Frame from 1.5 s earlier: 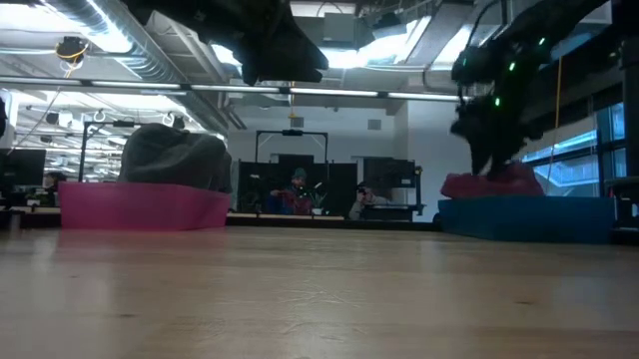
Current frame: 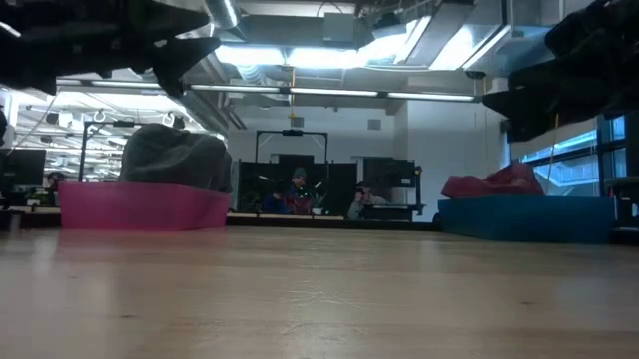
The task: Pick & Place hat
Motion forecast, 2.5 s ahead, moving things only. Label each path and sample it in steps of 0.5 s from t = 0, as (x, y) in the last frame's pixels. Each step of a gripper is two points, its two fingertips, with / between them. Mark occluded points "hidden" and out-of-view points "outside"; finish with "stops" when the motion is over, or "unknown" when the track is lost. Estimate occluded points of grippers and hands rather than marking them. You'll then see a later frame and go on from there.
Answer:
robot's left gripper: (222, 40)/(212, 20) (200, 47)/(188, 27) (189, 88)/(185, 72) (178, 96)/(174, 82) (178, 102)/(175, 89) (177, 101)/(174, 88)
robot's right gripper: (515, 82)/(486, 104) (512, 82)/(484, 103) (523, 68)/(492, 91) (524, 74)/(496, 95) (534, 79)/(508, 99) (537, 74)/(510, 94)

